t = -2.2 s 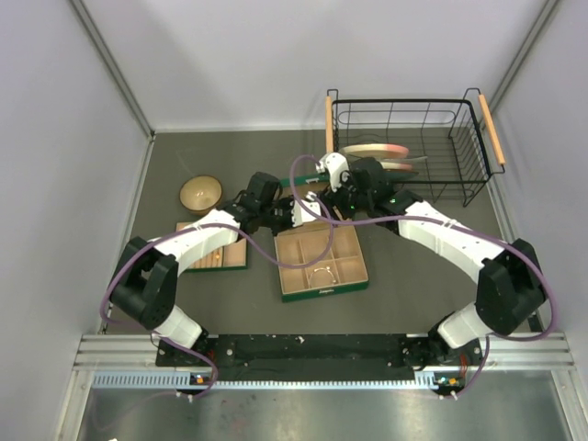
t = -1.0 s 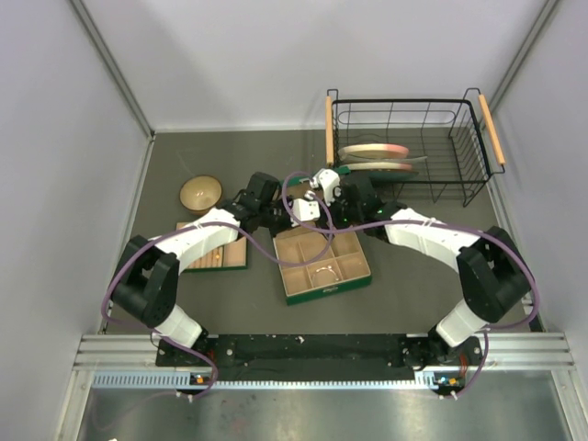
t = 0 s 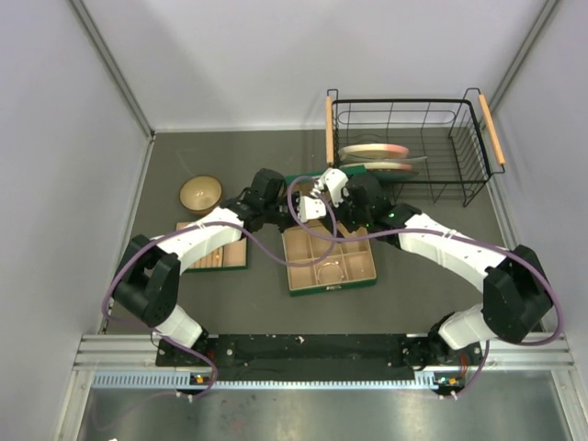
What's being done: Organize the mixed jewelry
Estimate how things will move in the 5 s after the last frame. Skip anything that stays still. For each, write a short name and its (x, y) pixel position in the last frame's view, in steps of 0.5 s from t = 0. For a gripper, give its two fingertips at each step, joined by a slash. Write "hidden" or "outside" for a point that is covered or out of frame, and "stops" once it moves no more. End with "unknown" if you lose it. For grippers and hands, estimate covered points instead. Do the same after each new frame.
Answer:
robot's left gripper: (307, 218)/(307, 218) (310, 211)/(311, 218) (311, 205)/(313, 215) (316, 201)/(320, 213) (323, 203)/(329, 213) (328, 205)/(335, 213) (334, 207)/(339, 213) (333, 206)/(339, 212) (328, 202)/(335, 211) (330, 199)/(337, 209) (334, 204)/(340, 212)
robot's right gripper: (329, 227)/(351, 203) (329, 223)/(351, 198) (330, 223)/(352, 201) (323, 215)/(345, 198) (322, 213)/(343, 201) (321, 211)/(342, 201) stops

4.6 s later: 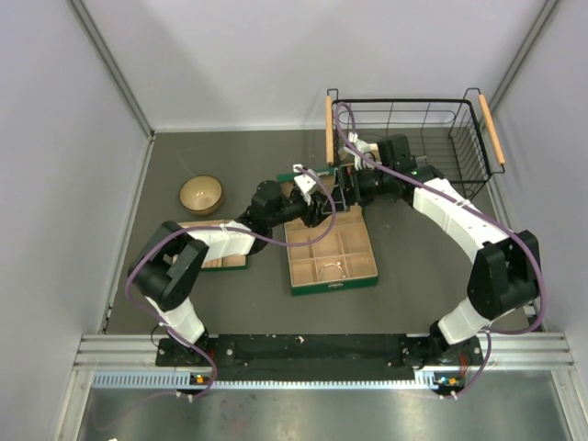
robot's left gripper: (332, 200)/(338, 210) (334, 204)/(340, 212) (335, 208)/(338, 211) (338, 212)/(338, 212) (332, 206)/(338, 213) (328, 208)/(334, 216) (292, 205)/(301, 216) (293, 205)/(301, 218) (300, 205)/(306, 219) (302, 203)/(306, 213) (303, 206)/(303, 206)
robot's right gripper: (322, 209)/(340, 203) (322, 207)/(339, 203) (322, 207)/(339, 201) (322, 206)/(340, 199) (327, 208)/(346, 199) (331, 217)/(351, 205) (331, 222)/(350, 207) (329, 225)/(347, 209) (330, 230)/(348, 214) stops

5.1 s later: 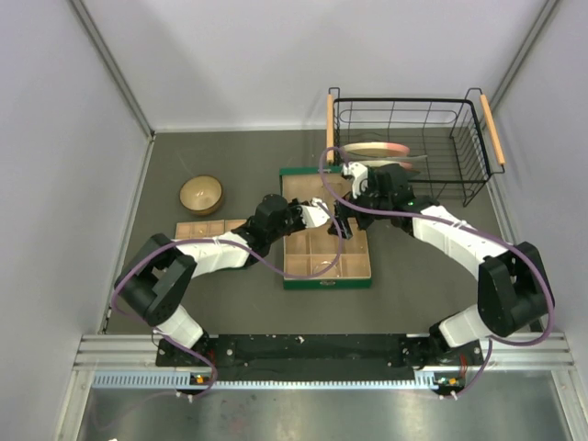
robot's left gripper: (303, 208)/(303, 208) (304, 212)/(304, 212) (304, 213)/(304, 213) (304, 213)/(304, 213) (305, 213)/(305, 213) (305, 213)/(305, 213) (305, 214)/(305, 214) (305, 216)/(305, 216) stops
robot's right gripper: (328, 231)/(346, 215) (326, 227)/(344, 212) (326, 219)/(341, 207) (328, 211)/(335, 206) (334, 204)/(335, 204) (335, 199)/(335, 198) (333, 190)/(334, 190) (333, 185)/(333, 185) stops

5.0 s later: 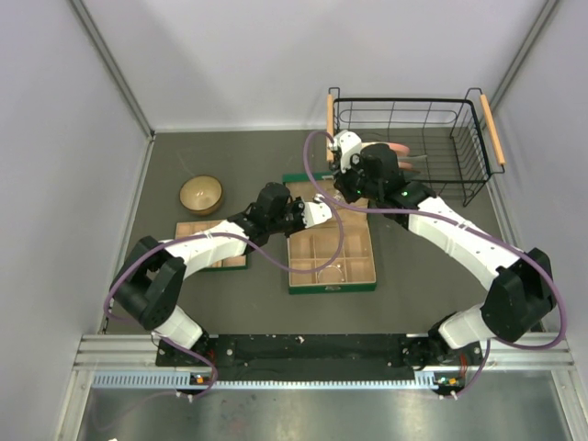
robot's left gripper: (309, 219)/(309, 219) (309, 219)/(309, 219) (309, 219)/(309, 219) (309, 219)/(309, 219) (312, 220)/(312, 220) (311, 218)/(311, 218) (310, 206)/(316, 221) (303, 196)/(315, 225) (252, 213)/(268, 239) (177, 236)/(200, 248) (153, 241)/(174, 244)
robot's right gripper: (335, 184)/(336, 183) (334, 188)/(334, 187) (335, 197)/(336, 196) (331, 201)/(340, 194) (336, 207)/(344, 199) (339, 216)/(348, 209) (345, 215)/(354, 207) (355, 226)/(365, 216) (361, 236)/(370, 225) (356, 231)/(365, 220) (353, 234)/(362, 224)

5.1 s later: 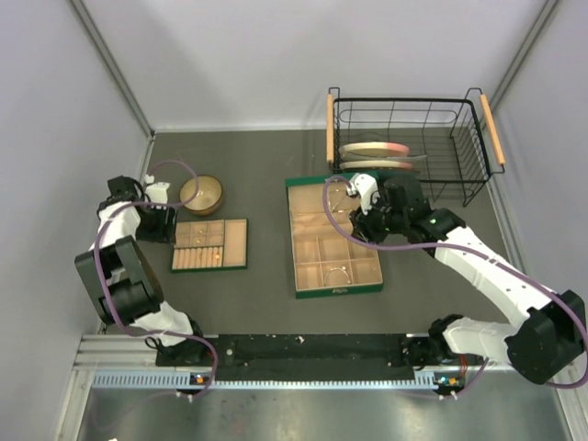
green jewelry box: (334, 235) (334, 235) (334, 235) (334, 235) (334, 235) (334, 235) (328, 234) (317, 231) (312, 230) stops
ring and earring tray: (210, 245) (210, 245) (210, 247) (209, 250) (208, 252) (213, 248) (220, 249) (232, 255) (258, 259) (277, 259) (291, 257)
silver necklace: (337, 200) (337, 200) (337, 200) (337, 200) (337, 200) (337, 200) (334, 202) (326, 200) stops
silver bangle bracelet: (337, 276) (337, 276) (337, 276) (337, 276) (337, 276) (337, 276) (326, 275) (310, 272) (303, 271) hidden hidden
robot's left gripper: (156, 240)/(175, 242) (162, 245)/(179, 245) (168, 244)/(177, 244) (176, 244)/(176, 244) (173, 247)/(173, 247) (177, 240)/(177, 240) (187, 237)/(187, 237) (195, 239)/(195, 239) (228, 238)/(228, 238) (246, 240)/(246, 240) (257, 239)/(257, 239)
robot's right gripper: (353, 234)/(361, 224) (352, 235)/(360, 225) (353, 235)/(360, 226) (358, 231)/(365, 224) (390, 236)/(398, 228) (395, 265)/(401, 256) (376, 276)/(379, 266) (351, 271)/(354, 262) (352, 258)/(356, 249) (378, 230)/(385, 223) (388, 229)/(396, 222)

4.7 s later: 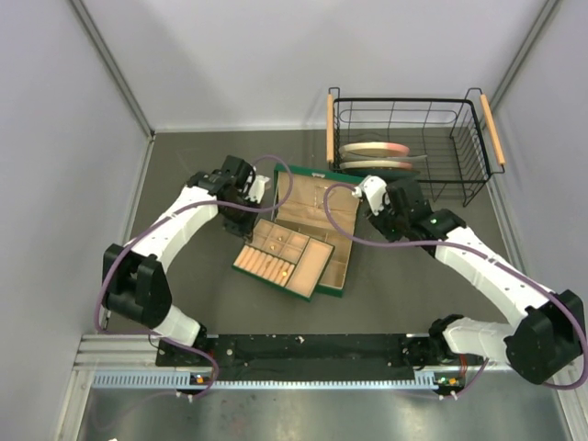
ring and earring tray: (284, 259) (297, 255) (308, 252) stops
robot's left gripper: (251, 240)/(251, 240) (266, 238)/(266, 238) (274, 233)/(274, 233) (273, 235)/(273, 235) stops
robot's right gripper: (382, 228)/(389, 221) (389, 230)/(396, 223) (388, 230)/(395, 223) (388, 233)/(395, 226) (387, 236)/(394, 229) (385, 237)/(392, 231) stops

